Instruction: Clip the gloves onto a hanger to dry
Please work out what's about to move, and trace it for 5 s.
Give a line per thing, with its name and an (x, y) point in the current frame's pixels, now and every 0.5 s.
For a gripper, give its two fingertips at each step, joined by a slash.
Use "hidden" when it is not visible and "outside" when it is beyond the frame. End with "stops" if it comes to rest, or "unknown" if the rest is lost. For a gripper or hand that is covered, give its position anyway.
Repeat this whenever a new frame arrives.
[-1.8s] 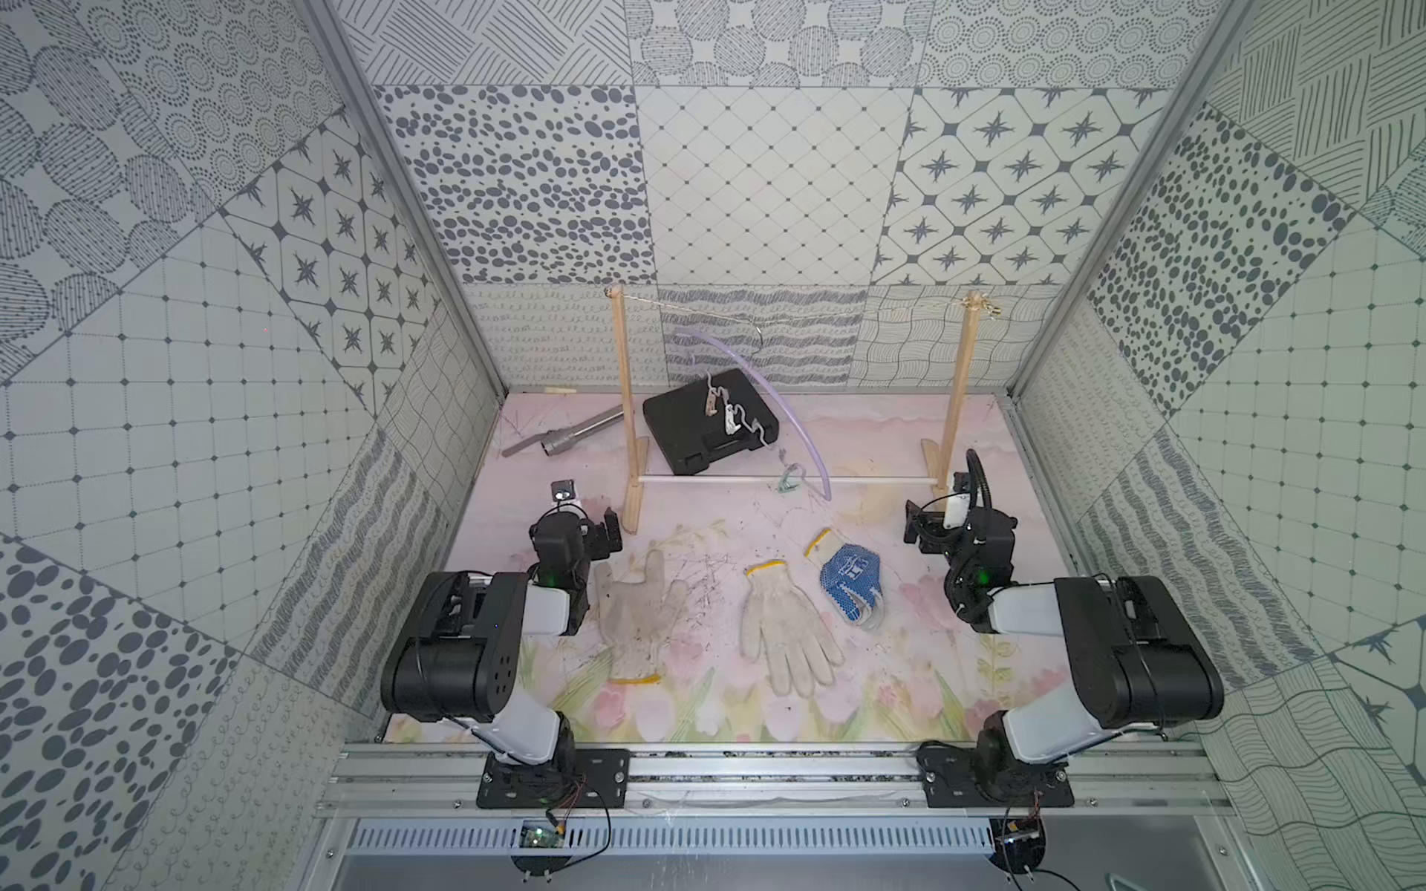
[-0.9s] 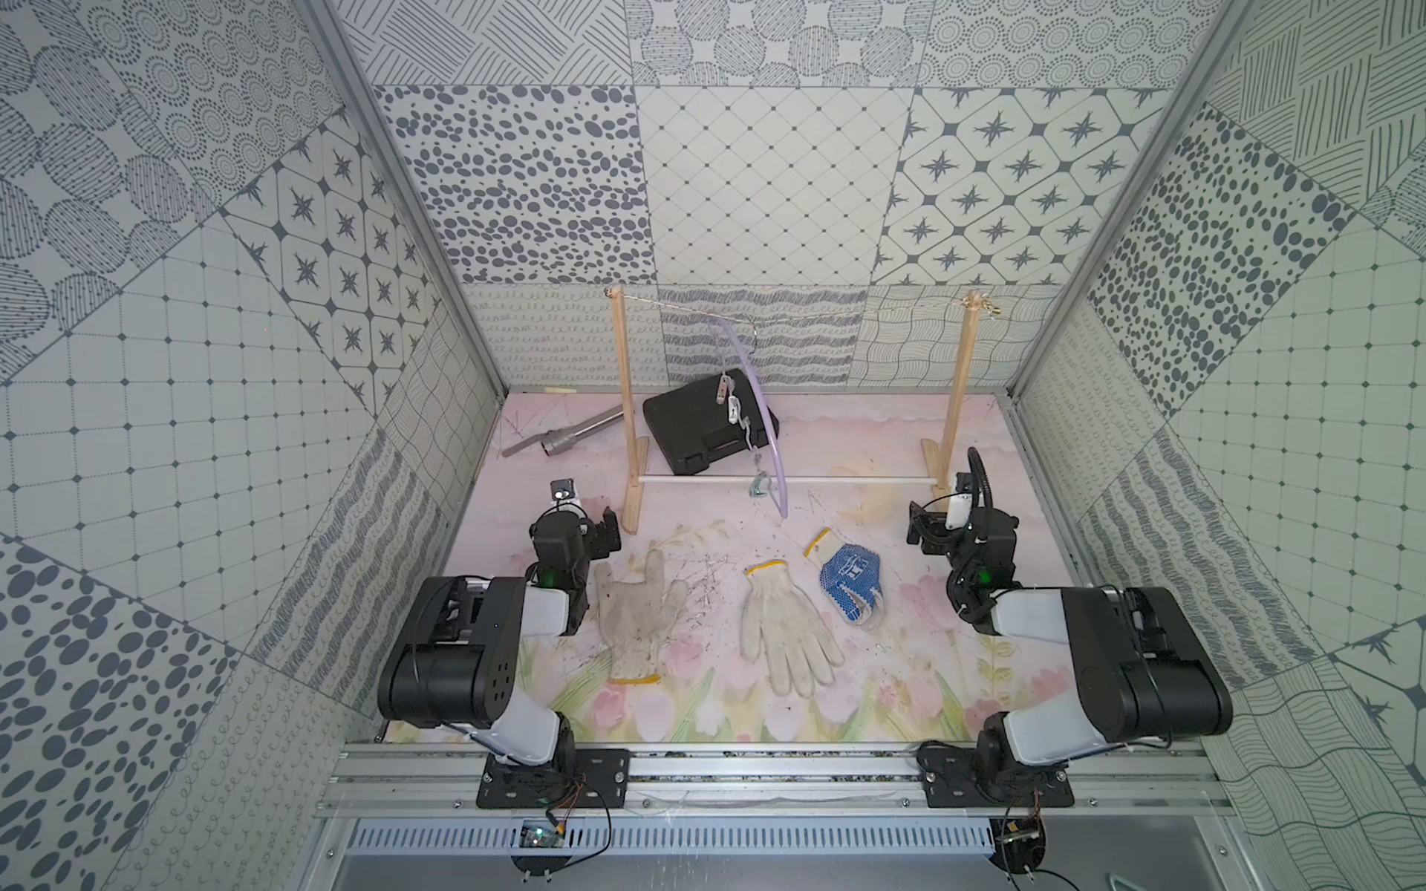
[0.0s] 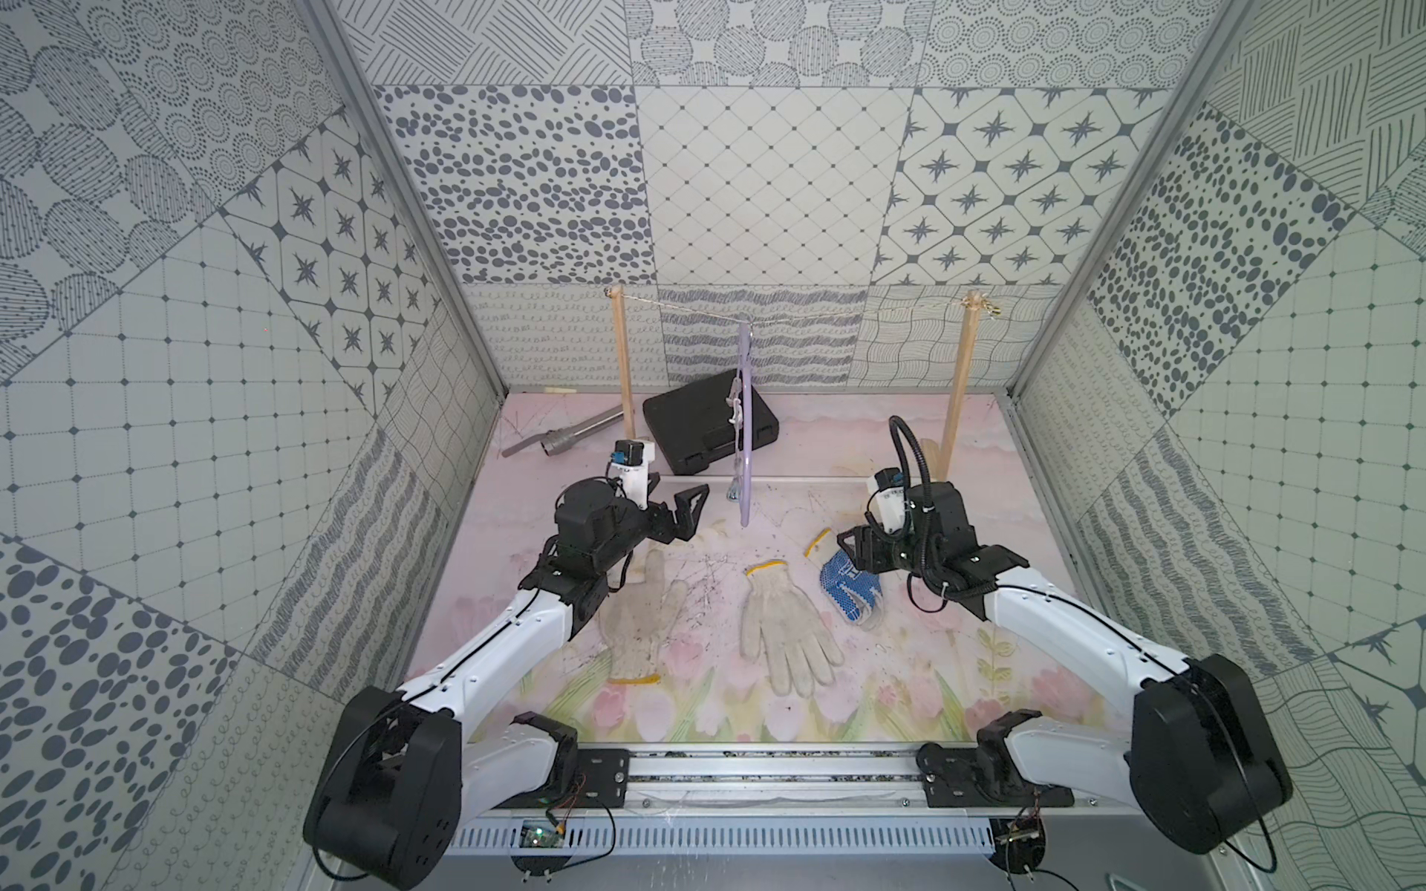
left gripper: (709, 486)/(693, 528) (738, 508)/(713, 548) (744, 512)/(717, 552) (757, 512)/(726, 551) (771, 512)/(735, 550) (787, 510)/(749, 546) (796, 512)/(756, 546) (809, 511)/(769, 543) (819, 505)/(782, 537) (820, 494)/(785, 531) (816, 489)/(782, 528)
right gripper: (838, 535)/(856, 566) (809, 539)/(829, 564) (802, 551)/(817, 568) (820, 542)/(830, 555) (838, 532)/(842, 541) (832, 524)/(836, 533) (829, 522)/(833, 531) (836, 518)/(841, 526) (847, 511)/(852, 520) stops

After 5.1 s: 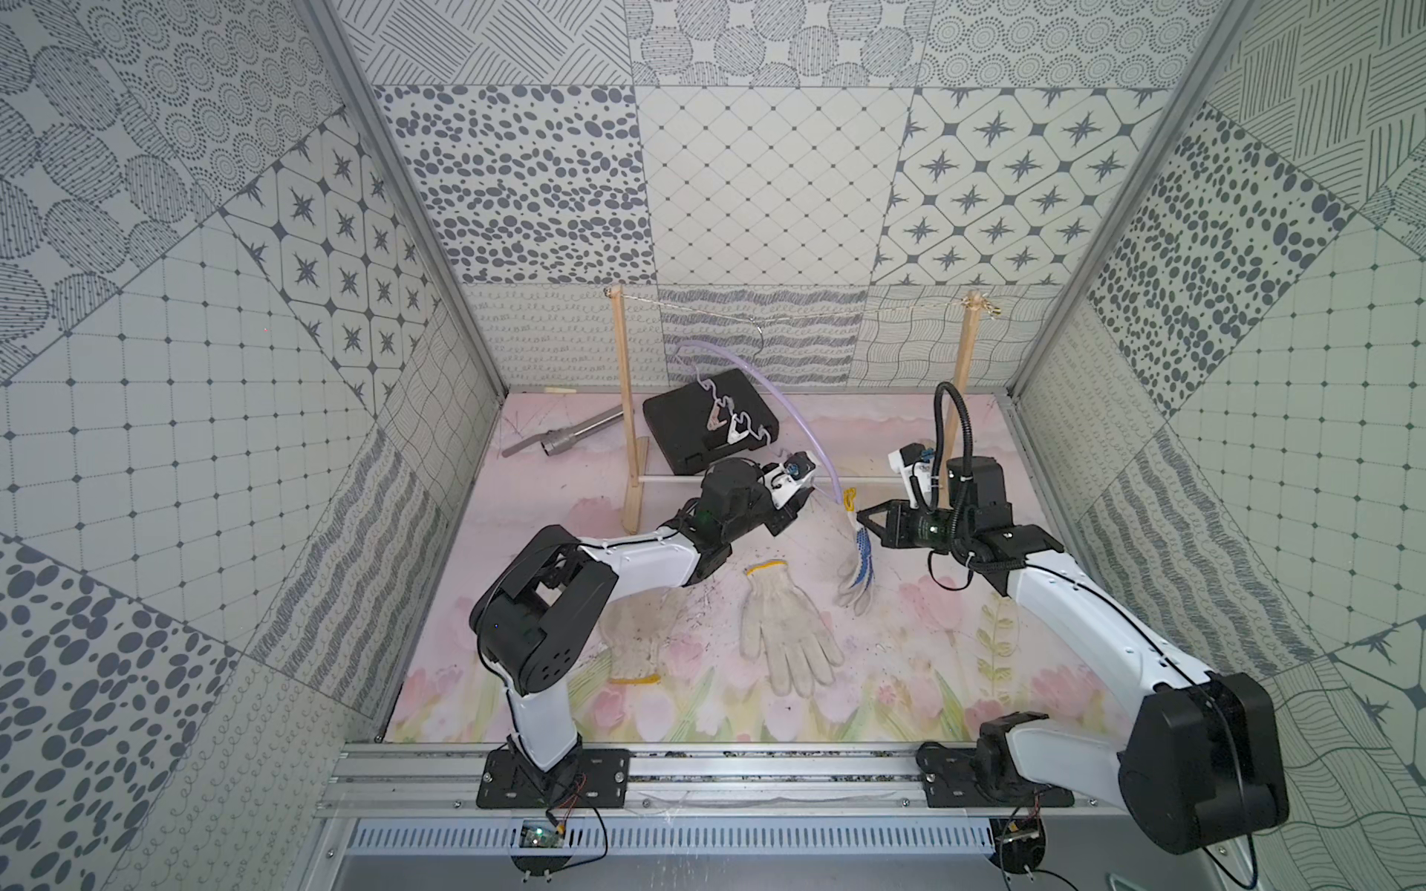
blue-palmed work glove: (856, 552) (853, 561) (851, 568) (834, 562) (821, 555) (818, 554) (818, 555) (813, 550) (809, 546) (807, 544) (790, 531)
lilac clip hanger: (766, 410) (775, 421) (773, 421) (773, 415) (770, 406) (757, 402) (745, 404) (746, 403) (742, 405) (733, 403) (702, 397)
left gripper: (816, 488)/(782, 528) (822, 488)/(784, 530) (827, 488)/(787, 530) (819, 476)/(800, 512) (811, 463)/(805, 494) (809, 456)/(806, 487) (810, 456)/(808, 486) (811, 457)/(811, 486) (813, 457)/(811, 486) (831, 457)/(824, 492) (825, 465)/(818, 503)
right gripper: (856, 512)/(860, 521) (853, 521)/(858, 530) (851, 532)/(856, 541) (834, 526)/(839, 535) (822, 520)/(827, 529) (817, 521)/(821, 530) (814, 520)/(818, 529) (811, 515)/(816, 523) (811, 510)/(816, 519) (811, 508)/(816, 517) (811, 514)/(826, 554)

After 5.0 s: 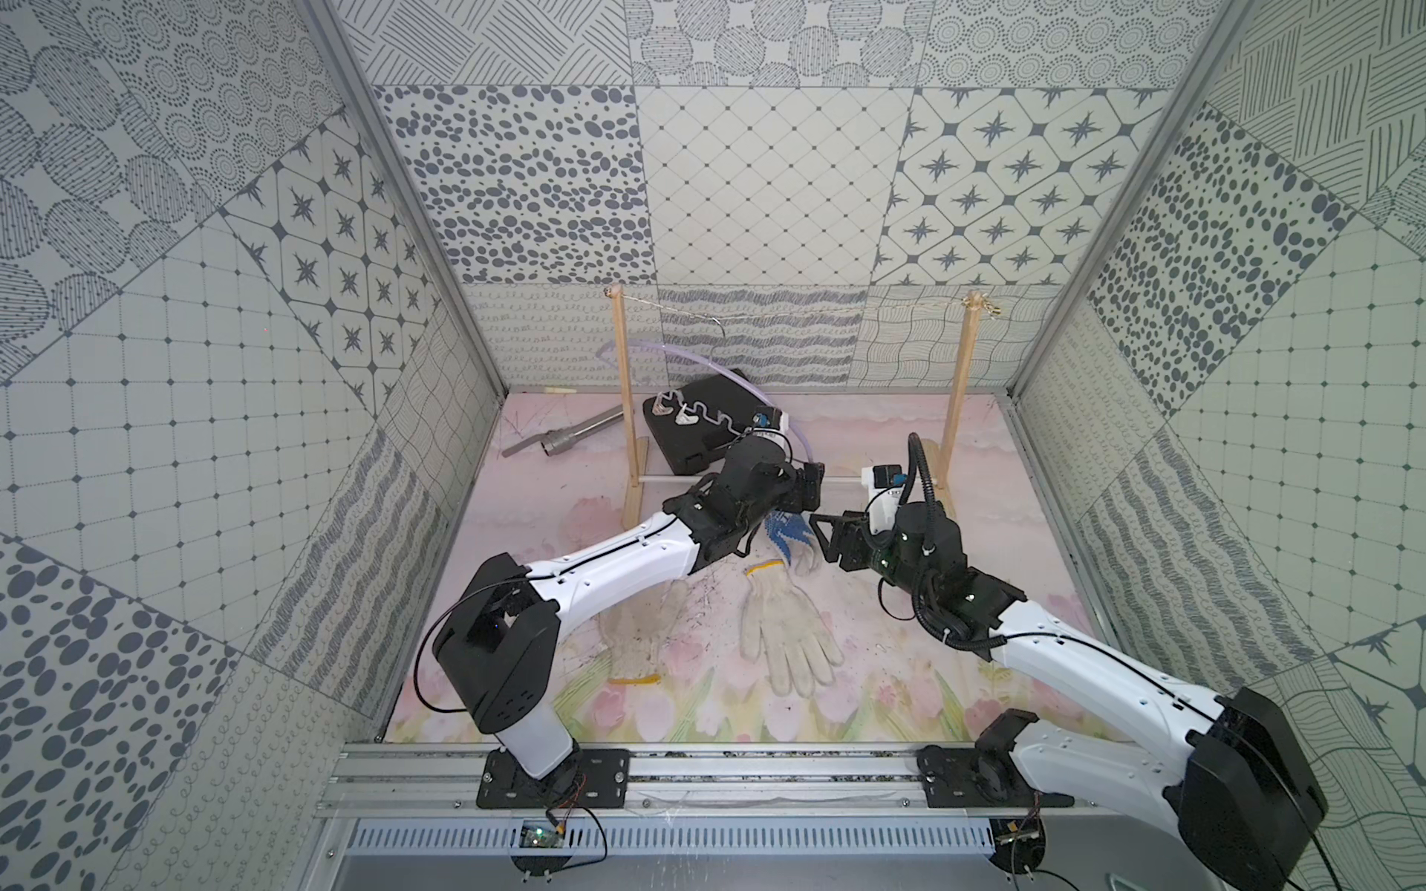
yellow-palmed work glove: (635, 615) (635, 615) (635, 615) (635, 615) (635, 615) (631, 615) (631, 615) (631, 615) (636, 613) (664, 597) (694, 589)
left gripper: (824, 466)/(818, 503) (762, 506)/(759, 542) (710, 567)/(706, 596) (671, 656)/(646, 669) (666, 672)/(637, 681) (639, 681)/(620, 688) (635, 677)/(624, 684) (639, 675)/(627, 682) (662, 652)/(655, 661) (697, 594)/(692, 603) (721, 563)/(717, 572)
right gripper: (811, 515)/(827, 557) (804, 551)/(827, 584) (795, 573)/(821, 598) (789, 580)/(818, 603) (789, 581)/(818, 604) (787, 581)/(816, 604) (787, 581)/(816, 604) (787, 581)/(816, 604) (762, 613)/(793, 636) (740, 610)/(744, 647) (734, 583)/(730, 627)

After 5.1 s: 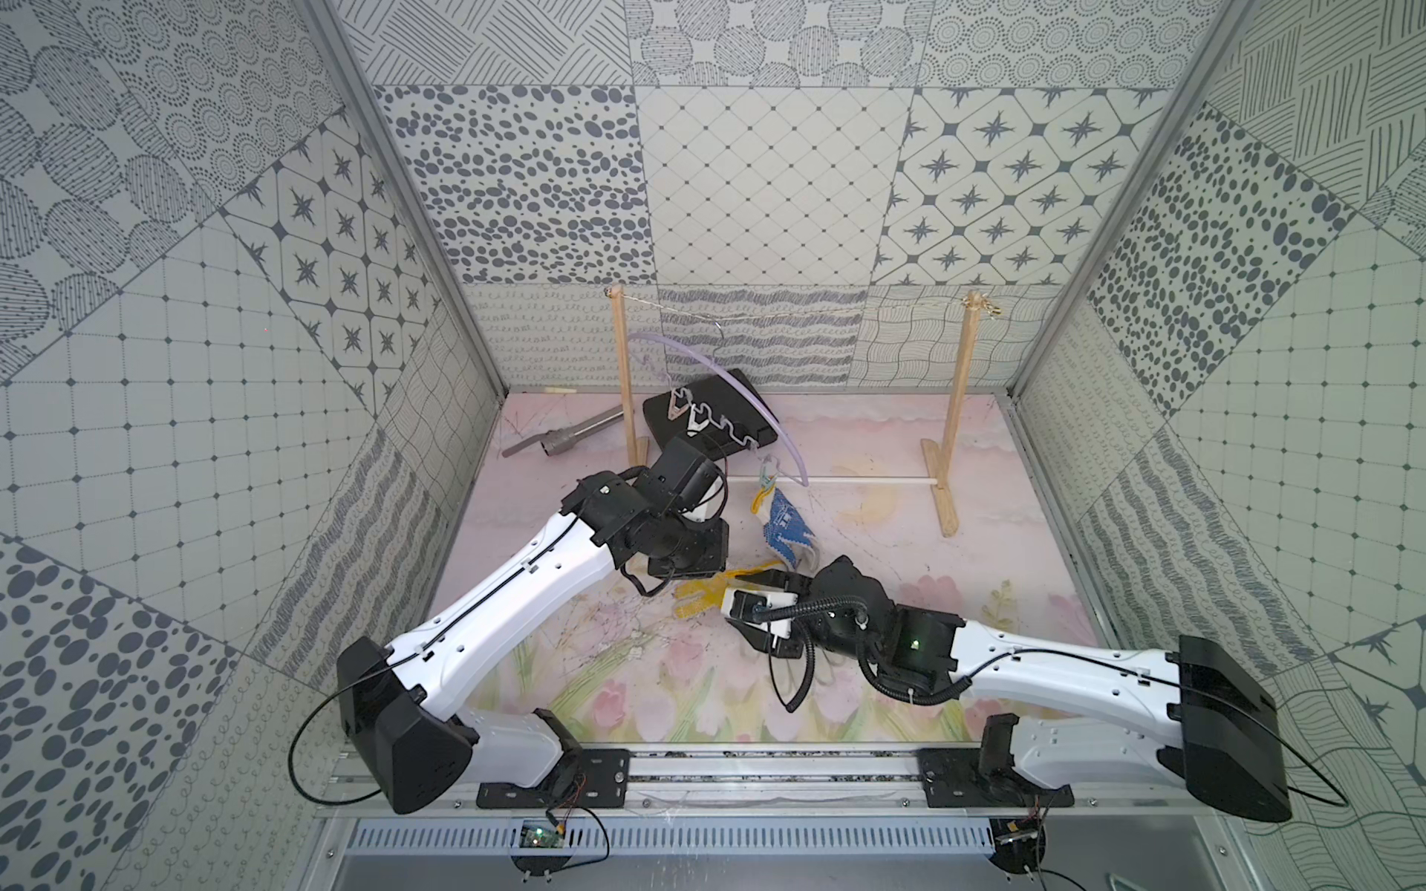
yellow-palmed work glove: (697, 588) (704, 584) (705, 583) (714, 581) (731, 578) (737, 556) (719, 514) (738, 490) (751, 488) (760, 483) (762, 483)
left gripper: (724, 559)/(720, 568) (730, 554)/(726, 563) (729, 549)/(724, 559) (729, 542)/(725, 556) (734, 526)/(731, 550) (720, 490)/(717, 521) (714, 452)/(707, 483) (729, 439)/(711, 472) (722, 441)/(702, 479) stops
right gripper: (733, 579)/(729, 624) (742, 559)/(734, 600) (729, 564)/(723, 592) (740, 552)/(732, 576) (751, 538)/(747, 551) (749, 514)/(747, 523) (728, 482)/(728, 493) (749, 463)/(749, 474) (766, 459)/(766, 470) (778, 452)/(780, 463) (780, 452)/(782, 463)

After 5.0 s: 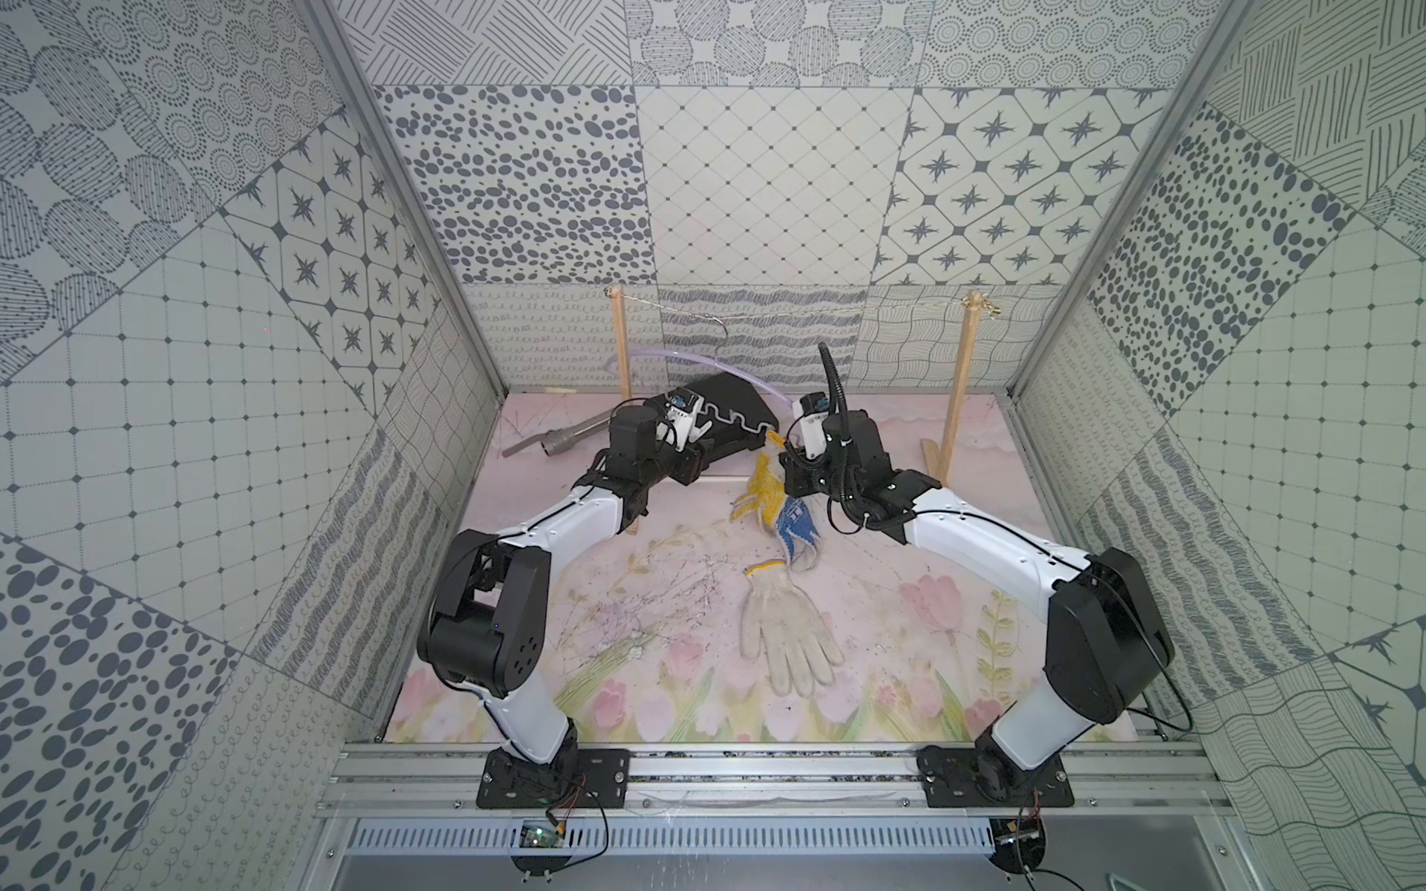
blue-palmed work glove: (793, 526) (793, 526) (793, 526) (795, 526) (795, 526) (795, 523) (795, 522) hidden hidden hidden (807, 494)
yellow-palmed work glove: (762, 483) (762, 481) (766, 477) (773, 477) (773, 477) (771, 477) (773, 477) (756, 492) (735, 511) (725, 510) (721, 501)
left gripper: (713, 443)/(691, 479) (715, 443)/(695, 479) (711, 441)/(700, 468) (706, 439)/(700, 468) (711, 439)/(704, 468) (713, 437)/(709, 466) (713, 435)/(710, 464) (717, 432)/(715, 459) (723, 428)/(721, 453) stops
right gripper: (780, 452)/(782, 463) (778, 452)/(780, 463) (778, 450)/(782, 461) (780, 450)/(784, 461) (780, 450)/(784, 461) (782, 450)/(787, 461) (784, 450)/(788, 461) (767, 468)/(771, 478) (744, 490)/(749, 499) (731, 487)/(734, 496) (719, 476)/(721, 485)

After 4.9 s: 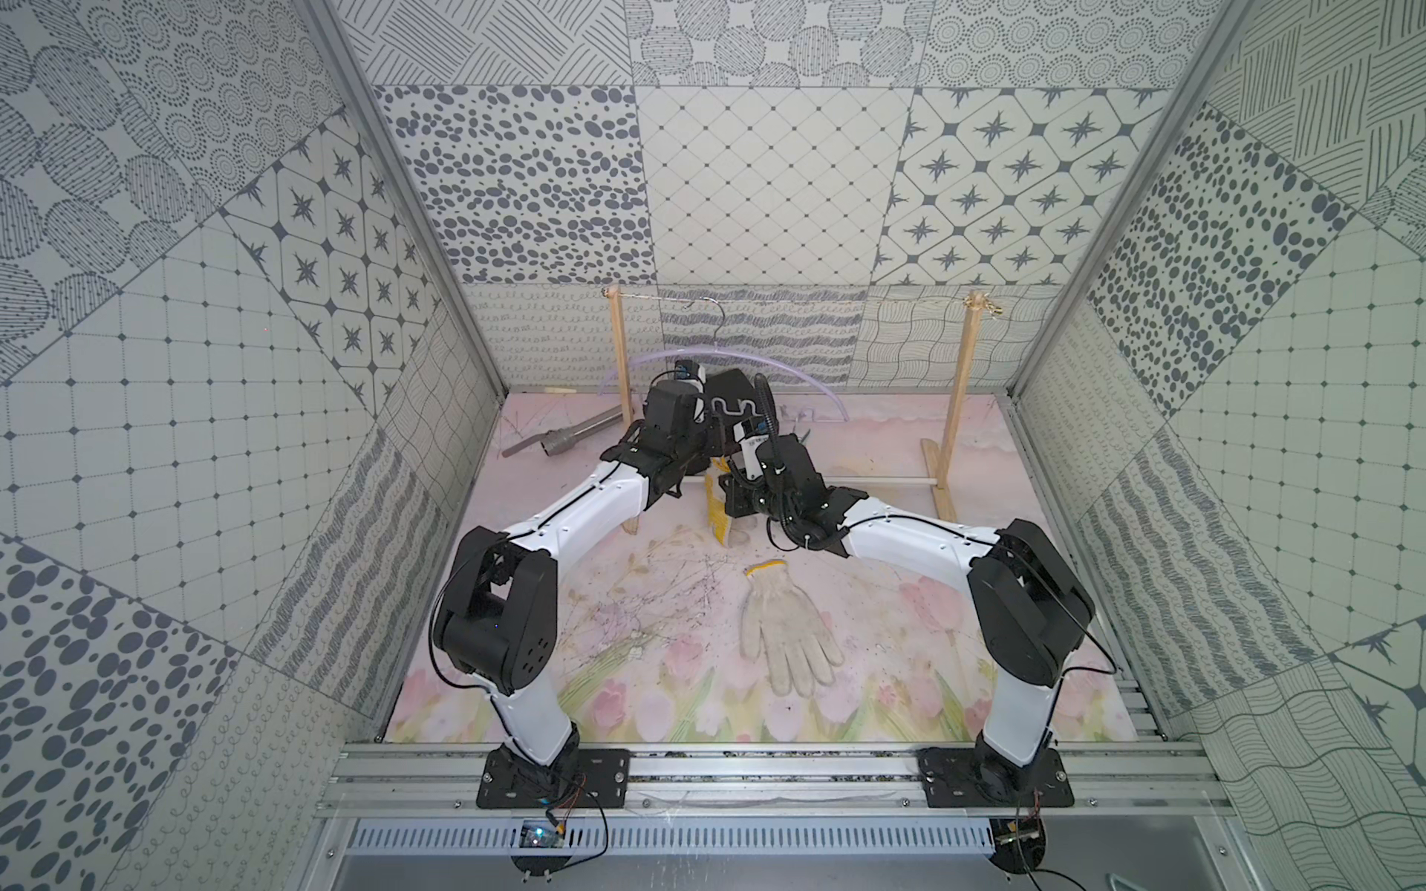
yellow-palmed work glove: (722, 501) (719, 498) (717, 496) (716, 496) (713, 501) (706, 526) stops
left gripper: (722, 425)/(720, 448) (722, 425)/(720, 448) (722, 425)/(720, 448) (722, 425)/(720, 448) (722, 425)/(720, 448) (731, 421)/(726, 454) (738, 421)/(731, 454) (720, 425)/(717, 457) (735, 433)/(727, 462) (746, 438)/(730, 470) (750, 441)/(733, 474)
right gripper: (720, 477)/(722, 486) (716, 474)/(718, 483) (712, 471)/(715, 480) (710, 468)/(717, 481) (709, 463)/(720, 488) (713, 461)/(726, 495) (735, 483)/(749, 517) (766, 454)/(782, 486) (772, 453)/(788, 484) stops

